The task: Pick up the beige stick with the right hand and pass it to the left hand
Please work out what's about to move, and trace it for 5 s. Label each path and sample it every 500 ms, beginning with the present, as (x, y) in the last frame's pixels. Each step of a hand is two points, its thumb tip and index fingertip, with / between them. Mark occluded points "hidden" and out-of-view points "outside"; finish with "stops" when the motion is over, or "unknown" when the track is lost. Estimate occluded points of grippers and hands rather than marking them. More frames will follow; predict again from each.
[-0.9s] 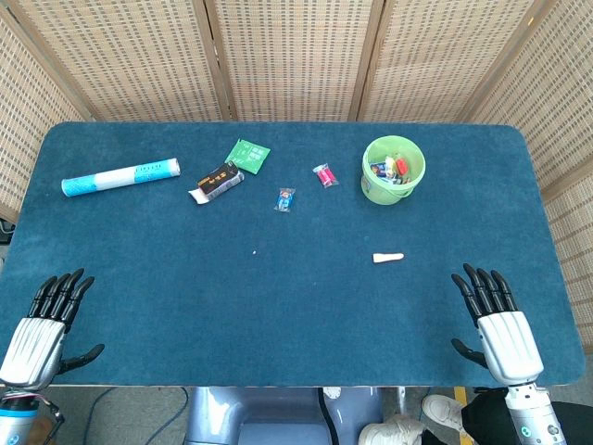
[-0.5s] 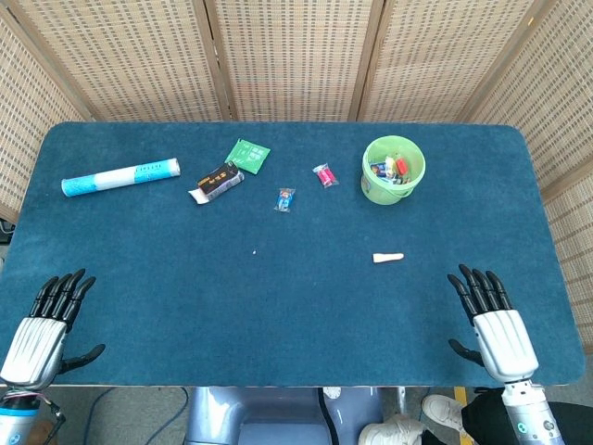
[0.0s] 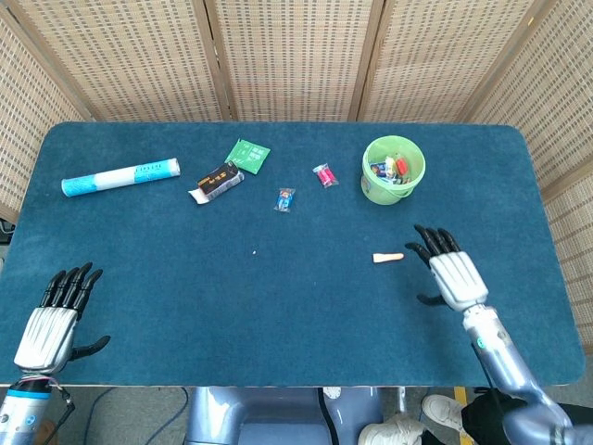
beige stretchy stick: (388, 257) (388, 257) (388, 257) (388, 257) (389, 257) (385, 258) (359, 259) (309, 251) (270, 249) (261, 258) (261, 261)
left robot hand: (109, 337)/(102, 270) (110, 329)/(102, 262) (112, 327)/(103, 262) (112, 326)/(104, 261) (113, 327)/(105, 262) (114, 327)/(106, 262) (119, 320)/(118, 255) (151, 299)/(162, 239) (195, 278)/(214, 232) (227, 273)/(244, 242) (245, 274)/(258, 250)
right robot hand: (418, 297)/(406, 245) (402, 261)/(397, 239) (392, 263)/(388, 248) (390, 263)/(387, 252) (395, 262)/(392, 253) (393, 262)/(391, 254) (367, 263)/(365, 255) (319, 258)/(316, 249) (279, 257)/(278, 247) (270, 265)/(269, 256) (270, 268)/(269, 259)

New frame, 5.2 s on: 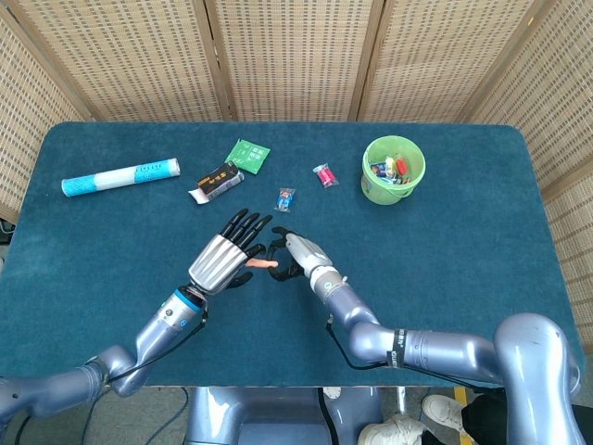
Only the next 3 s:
beige stretchy stick: (261, 262) (264, 262) (266, 263) (269, 263) (270, 261) (274, 257) (271, 247)
left robot hand: (251, 274)/(263, 252) (258, 272)/(266, 255) (262, 270)/(268, 256) (264, 268)/(267, 258) (262, 264)/(265, 256) (258, 260)/(262, 251) (240, 244)/(243, 235)
right robot hand: (270, 269)/(269, 260) (272, 269)/(271, 260) (274, 270)/(274, 261) (276, 269)/(276, 260) (279, 267)/(279, 258) (287, 265)/(286, 255) (302, 261)/(301, 251)

